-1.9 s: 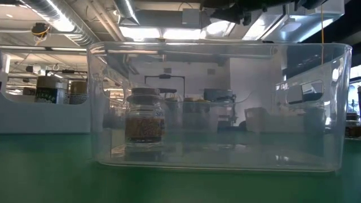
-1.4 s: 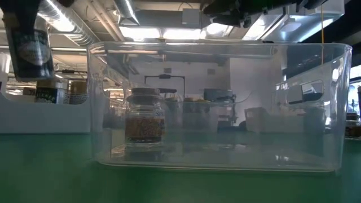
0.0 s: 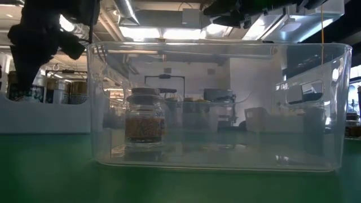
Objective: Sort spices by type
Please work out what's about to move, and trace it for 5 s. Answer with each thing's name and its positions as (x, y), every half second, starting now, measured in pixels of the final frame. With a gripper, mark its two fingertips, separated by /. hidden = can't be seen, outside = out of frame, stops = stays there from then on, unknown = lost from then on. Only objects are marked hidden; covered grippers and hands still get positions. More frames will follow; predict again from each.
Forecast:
robot's left gripper: (25, 89)/(24, 90) (57, 54)/(47, 34) (107, 27)/outside outside outside outside outside outside outside (134, 29)/(132, 26) (161, 61)/(164, 63)

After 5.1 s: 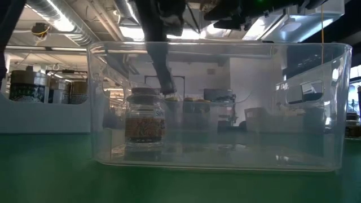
tall gold-lidded spice bottle: (164, 78) (165, 89) (167, 100) (168, 112) stops
robot's left gripper: (162, 69)/(164, 72) (165, 91)/(166, 94) (164, 100)/(166, 103) (163, 91)/(166, 95) (140, 42)/(138, 36) outside outside outside outside outside outside

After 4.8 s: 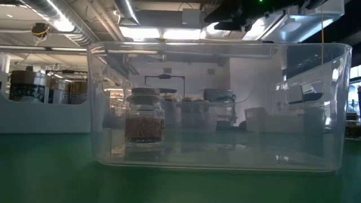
small glass jar with orange label: hidden hidden hidden (45, 20) (130, 9) (155, 31) (140, 69) (125, 92) (109, 114) stops
clear plastic bin: (219, 106) (219, 106) (219, 106) (219, 106) (219, 106) (219, 106) (219, 106) (195, 106) (170, 106) (168, 107) (166, 108)
small glass jar of chili flakes: (144, 117) (144, 117) (144, 117) (144, 117) (144, 117) (144, 117) (144, 117) (141, 117) (138, 117) stops
robot's left gripper: outside outside outside (43, 27)/(28, 7) (123, 15)/outside (151, 40)/(145, 21) (137, 73)/(124, 56) (134, 94)/(122, 86) (120, 111)/(100, 104) (127, 46)/(110, 30) (118, 33)/(108, 22)

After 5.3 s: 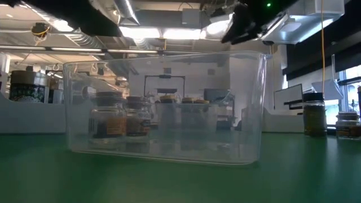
black-lidded jar of green herbs: (315, 114) (315, 114) (315, 114) (315, 114) (311, 115) (267, 74) (254, 83) (254, 109) (254, 116) stops
robot's left gripper: (122, 34)/(117, 28) (129, 52)/(124, 48) (131, 49)/(128, 45) stops
robot's right gripper: (221, 42)/(231, 44) (273, 69)/(289, 70) (299, 96)/(320, 92) (304, 111)/(325, 107) (302, 109)/(315, 108) (263, 69)/(274, 69) (254, 81)/(265, 81) (255, 107)/(265, 106) (254, 112)/(267, 110) (262, 87)/(278, 85) (282, 80)/(298, 76)

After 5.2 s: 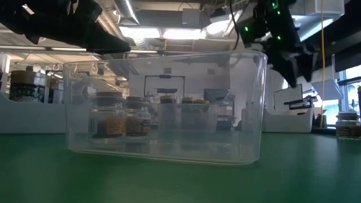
small glass jar with orange label: (108, 116) (108, 116) (108, 116) (108, 116) (108, 116) (108, 116) (108, 116) (108, 116) (112, 116) (134, 116) (147, 116)
clear plastic bin: (166, 108) (166, 108) (166, 108) (166, 108) (166, 108) (166, 108) (166, 108) (166, 108) (174, 107) (191, 108) (200, 109)
small glass jar of chili flakes: (136, 117) (136, 117) (136, 117) (136, 117) (136, 117) (136, 117) (136, 117) (136, 117) (138, 117) (147, 117) (153, 117)
small glass jar of brown spice: (348, 125) (347, 125) (347, 125) (338, 125) (298, 113) (238, 68) (192, 30) (194, 55) (219, 98) (230, 113) (229, 120)
robot's right gripper: (294, 88)/(309, 82) (329, 111)/(347, 103) (335, 127)/(358, 121) (328, 130)/(340, 128) (295, 122)/(305, 122) (227, 72)/(235, 81) (186, 21)/(191, 41) (183, 36)/(191, 59) (211, 88)/(219, 104) (223, 113)/(230, 118) (224, 116)/(231, 120)

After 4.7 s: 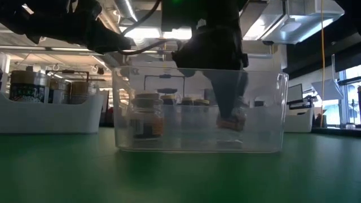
tall dark bottle with yellow label: hidden hidden hidden hidden hidden hidden hidden (359, 114) (300, 82) (228, 59) (212, 72)
robot's right gripper: (227, 117)/(232, 120) (223, 113)/(232, 119) (240, 54)/(244, 65) (284, 52)/(289, 54) (318, 51)/(333, 56) outside outside outside (300, 72)/(309, 75) (233, 50)/(241, 56) (208, 63)/(216, 64)

